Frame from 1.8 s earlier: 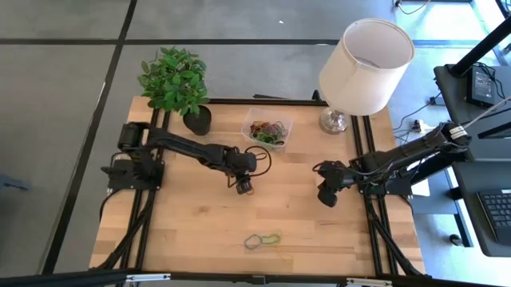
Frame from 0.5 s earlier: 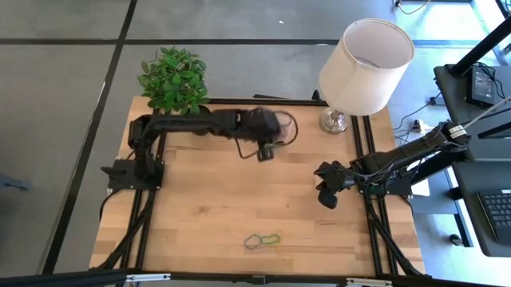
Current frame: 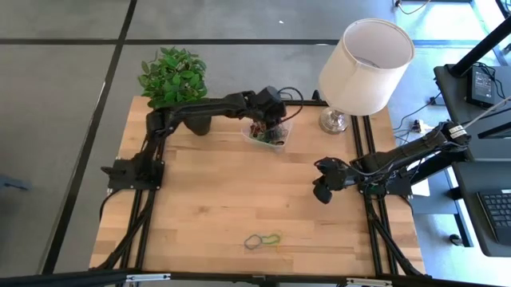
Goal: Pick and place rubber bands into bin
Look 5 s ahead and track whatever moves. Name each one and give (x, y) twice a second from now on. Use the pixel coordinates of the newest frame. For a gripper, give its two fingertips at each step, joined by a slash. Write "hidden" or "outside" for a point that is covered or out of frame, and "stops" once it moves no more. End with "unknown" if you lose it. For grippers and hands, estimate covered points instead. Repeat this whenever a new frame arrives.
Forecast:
robot's left gripper: (282, 122)/(282, 122) (280, 128)/(280, 130) (274, 119)/(275, 125) (264, 133)/(264, 133) (256, 177)/(256, 177) (232, 181)/(232, 181) (218, 183)/(218, 183) (217, 185)/(217, 185) (218, 185)/(218, 185) (227, 180)/(227, 180) (233, 168)/(233, 168)
robot's right gripper: (313, 184)/(314, 183) (313, 181)/(313, 181) (312, 181)/(313, 181) (312, 181)/(312, 181) (310, 181)/(311, 181) (289, 198)/(289, 198) (271, 232)/(272, 229) (270, 239)/(270, 234) (277, 232)/(277, 232) (283, 191)/(283, 191) (268, 138)/(268, 138)

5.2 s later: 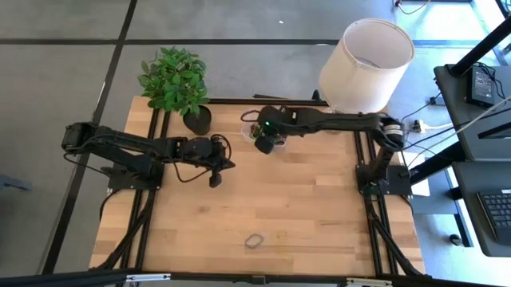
robot's left gripper: (235, 166)/(235, 166) (235, 163)/(235, 163) (235, 166)/(235, 166) (236, 163)/(236, 163) (239, 161)/(239, 161) (239, 161)/(239, 161) (237, 159)/(237, 159) (245, 186)/(245, 186) (261, 215)/(259, 222) (261, 233)/(258, 242) (257, 238)/(256, 241)
robot's right gripper: (264, 130)/(264, 130) (268, 131)/(269, 129) (270, 134)/(275, 130) (272, 130)/(277, 125) (274, 125)/(277, 121) (271, 129)/(277, 123) (284, 152)/(286, 149) (313, 183)/(313, 182) (321, 191)/(322, 191) stops

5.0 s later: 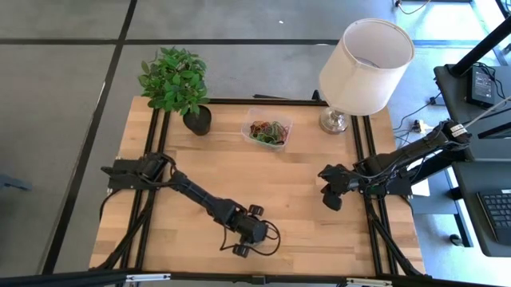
grey-blue rubber band: (253, 242) hidden hidden hidden (264, 130) stops
robot's left gripper: (257, 238)/(256, 241) (247, 217)/(247, 217) (258, 159)/(258, 159) (264, 125)/(264, 125) (258, 119)/(259, 122) (265, 122)/(265, 126) (272, 170)/(272, 170) (253, 185)/(253, 185) (229, 177)/(229, 177) (220, 180)/(220, 180) (221, 177)/(221, 177)
robot's right gripper: (322, 193)/(322, 192) (321, 193)/(321, 192) (319, 193)/(320, 193) (313, 186)/(313, 186) (310, 174)/(310, 174) (309, 171)/(310, 171) (305, 174)/(305, 174) (296, 194)/(296, 194) (285, 222)/(285, 221) (284, 233)/(286, 230) (286, 226)/(287, 226)

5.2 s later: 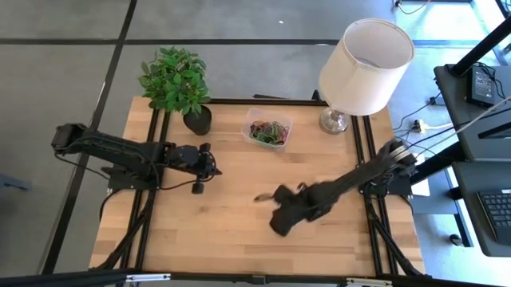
robot's left gripper: (221, 174)/(221, 174) (224, 167)/(224, 167) (224, 160)/(224, 160) (223, 158)/(223, 158) (223, 159)/(223, 159) (220, 154)/(220, 154) (213, 156)/(213, 156) (207, 159)/(207, 159) (202, 160)/(202, 160) stops
robot's right gripper: (283, 212)/(283, 212) (274, 147)/(274, 147) (277, 115)/(277, 115) (272, 129)/(273, 128) (274, 130)/(276, 127) (273, 123)/(277, 120) (270, 132)/(274, 130) (270, 134)/(273, 132) (270, 133)/(274, 131) (270, 133)/(274, 131) (269, 136)/(269, 135)

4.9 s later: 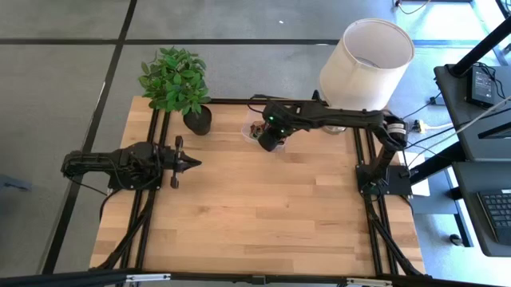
robot's right gripper: (269, 136)/(271, 134) (278, 153)/(278, 153) (302, 167)/(302, 167) (319, 169)/(319, 169) stops

